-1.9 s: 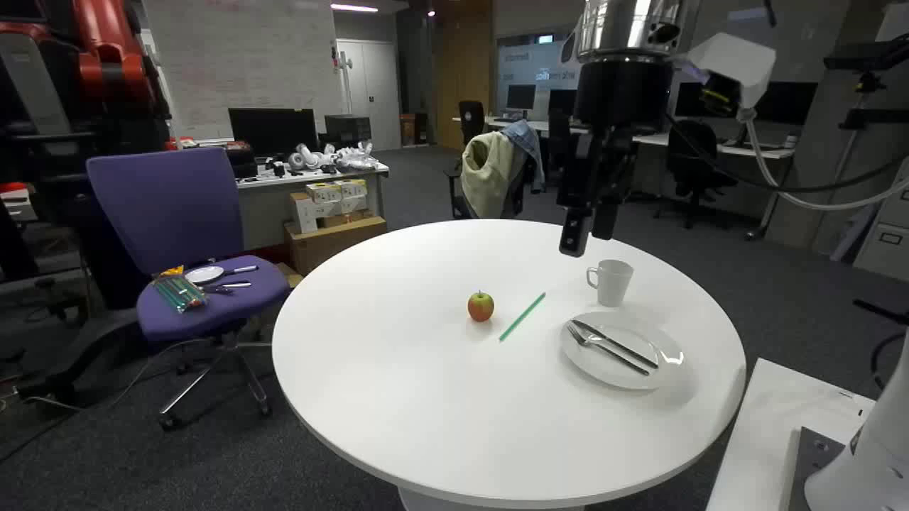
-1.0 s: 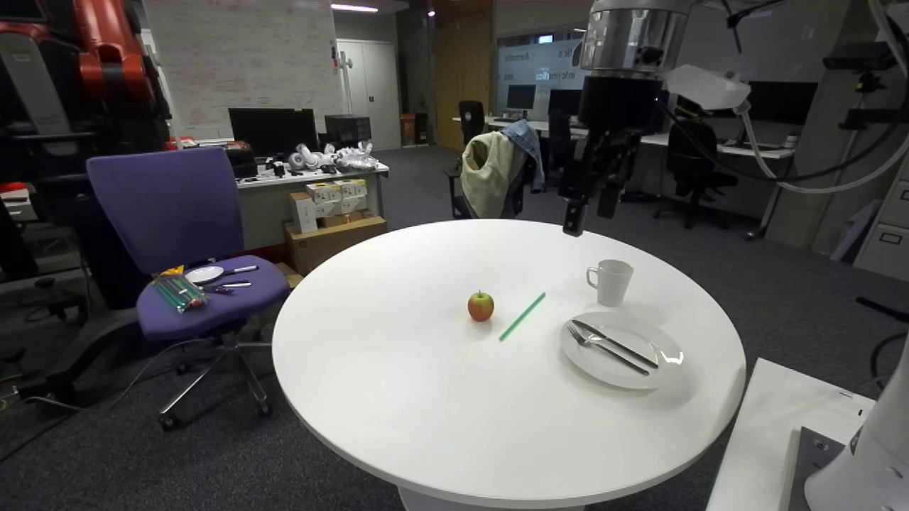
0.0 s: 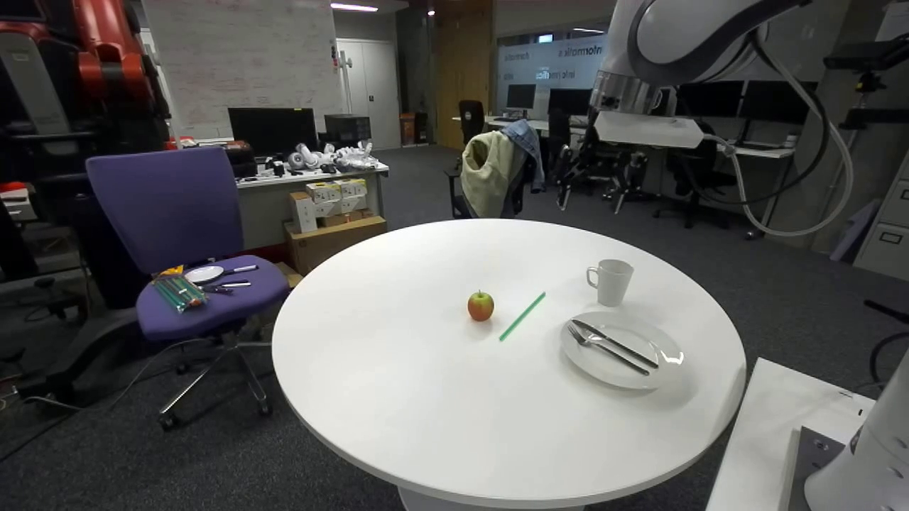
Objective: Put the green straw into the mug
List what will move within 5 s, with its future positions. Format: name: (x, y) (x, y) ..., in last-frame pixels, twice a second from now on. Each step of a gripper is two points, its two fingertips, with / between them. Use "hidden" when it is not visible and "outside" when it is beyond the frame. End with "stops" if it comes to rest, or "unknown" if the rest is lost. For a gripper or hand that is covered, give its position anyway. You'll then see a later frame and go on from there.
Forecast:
gripper: (610, 211)/(563, 208) (611, 213)/(563, 209) (611, 222)/(566, 214) (585, 238)/(552, 222) (573, 253)/(543, 238) (575, 255)/(546, 240) (557, 279)/(531, 266) (538, 298)/(511, 287) (544, 309)/(516, 299) stops

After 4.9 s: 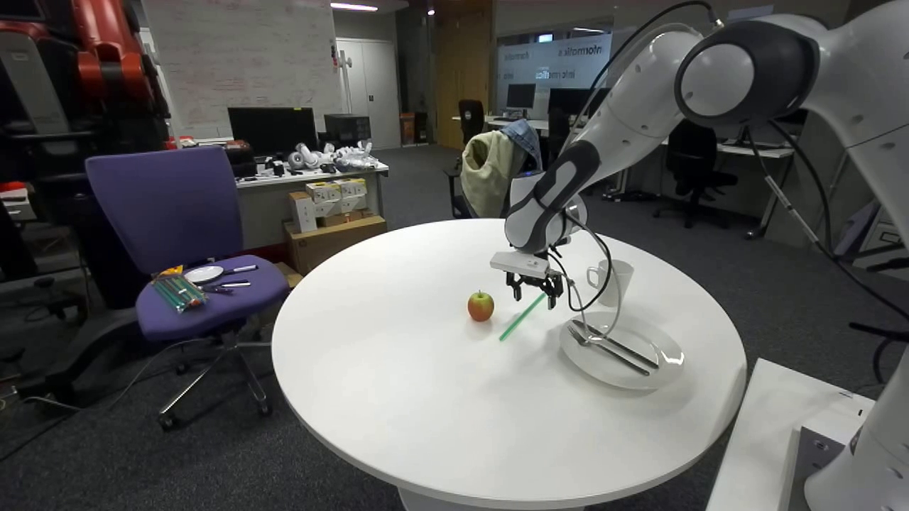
green straw: (523, 315) (523, 315) (523, 315) (522, 315) (520, 314) (519, 307) (522, 291) (525, 273) (527, 255) (530, 237) (572, 235)
gripper: (550, 307)/(520, 300) (548, 308)/(518, 300) (544, 315)/(516, 307) (531, 311)/(520, 307) (525, 309)/(525, 309) (524, 305)/(524, 305) (531, 292)/(531, 292) (527, 269)/(526, 269) (530, 245)/(530, 245) (533, 239)/(534, 239) (573, 243)/(573, 243)

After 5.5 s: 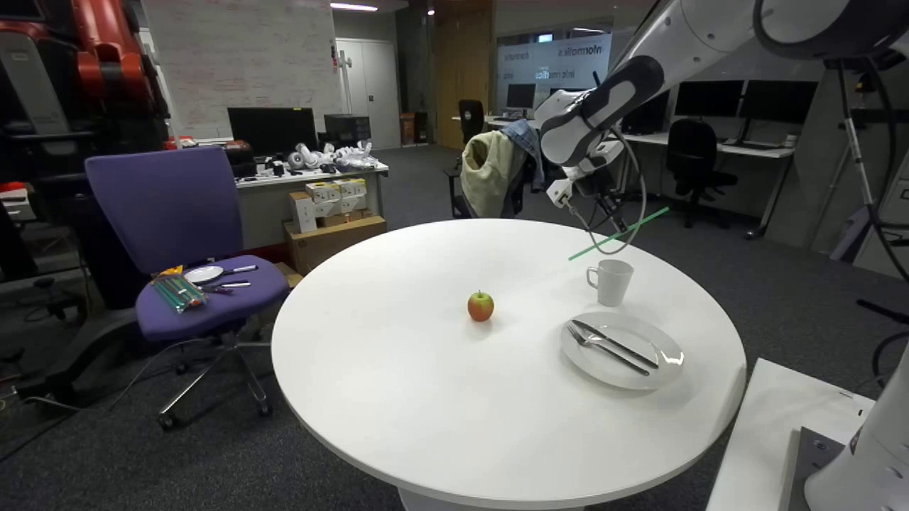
green straw: (619, 234) (642, 221) (643, 206) (632, 211) (628, 219) (628, 229) (628, 238) (625, 248) (629, 259) (632, 267) (632, 268)
gripper: (625, 231)/(625, 231) (660, 208)/(660, 208) (658, 184)/(658, 184) (634, 203)/(634, 203) (631, 211)/(631, 211) (631, 220)/(631, 220) (631, 230)/(630, 230) (629, 240)/(629, 239) (631, 245)/(625, 242) (631, 240)/(613, 232) (611, 223)/(595, 214)

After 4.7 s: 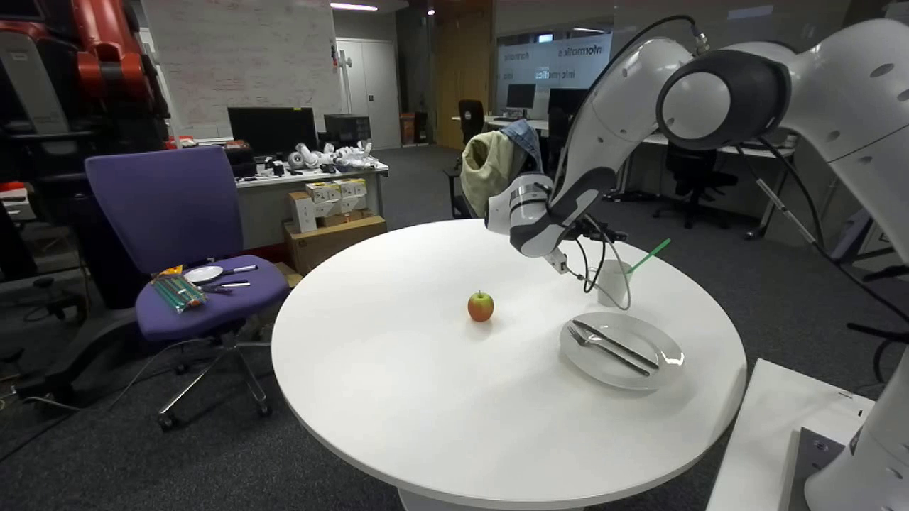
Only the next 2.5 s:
gripper: (626, 236)/(607, 226) (602, 222)/(588, 212) (568, 203)/(554, 185) (555, 204)/(549, 184) (538, 193)/(537, 170) (528, 204)/(534, 188)

